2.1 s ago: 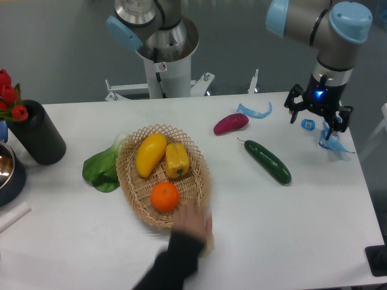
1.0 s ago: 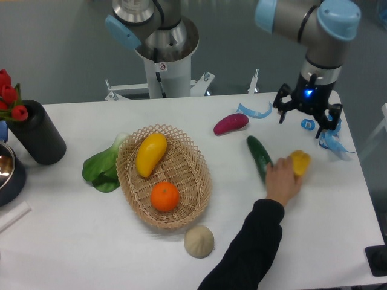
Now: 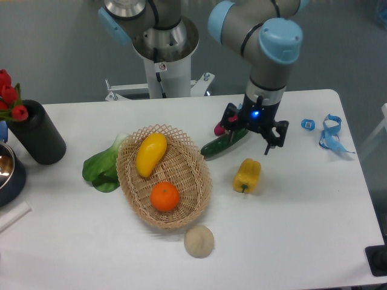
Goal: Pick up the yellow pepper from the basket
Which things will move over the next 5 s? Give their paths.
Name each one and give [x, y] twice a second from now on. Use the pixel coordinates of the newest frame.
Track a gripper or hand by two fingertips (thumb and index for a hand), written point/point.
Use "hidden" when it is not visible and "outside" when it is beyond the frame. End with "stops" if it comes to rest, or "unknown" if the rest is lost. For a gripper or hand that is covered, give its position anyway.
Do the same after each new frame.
yellow bell pepper: [247, 176] [247, 176] [247, 176] [247, 176] [247, 176] [247, 176] [247, 176] [247, 176] [247, 176] [248, 186] [234, 205]
human hand: outside outside outside outside outside outside outside outside outside [260, 197]/[229, 185] [239, 214]/[214, 202]
gripper: [267, 150]/[233, 139] [247, 161]/[215, 147] [256, 168]/[224, 155] [267, 168]/[236, 156] [269, 167]/[238, 156] [269, 171]/[238, 159] [267, 172]/[236, 161] [270, 171]/[239, 160] [277, 168]/[245, 157] [278, 167]/[247, 157] [280, 164]/[247, 154]

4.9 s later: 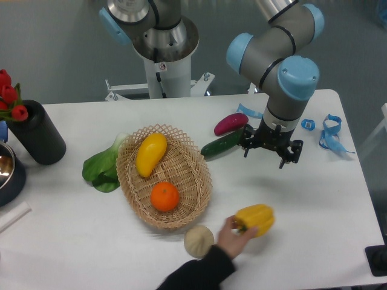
yellow bell pepper: [255, 221] [183, 170] [188, 179] [187, 178] [187, 178] [187, 178] [186, 179] [184, 180] [183, 181] [185, 179] [200, 177]
human hand: [257, 229]/[233, 216] [197, 197]/[174, 186] [212, 266]/[198, 260] outside outside outside outside outside outside outside outside
gripper: [280, 165]/[247, 155] [275, 164]/[242, 154] [245, 170]/[212, 159] [220, 168]/[188, 156] [202, 168]/[170, 163] [200, 169]/[167, 169] [198, 171]/[166, 172] [196, 172]/[166, 173] [189, 174]/[173, 175] [189, 174]/[176, 174] [201, 170]/[187, 170]

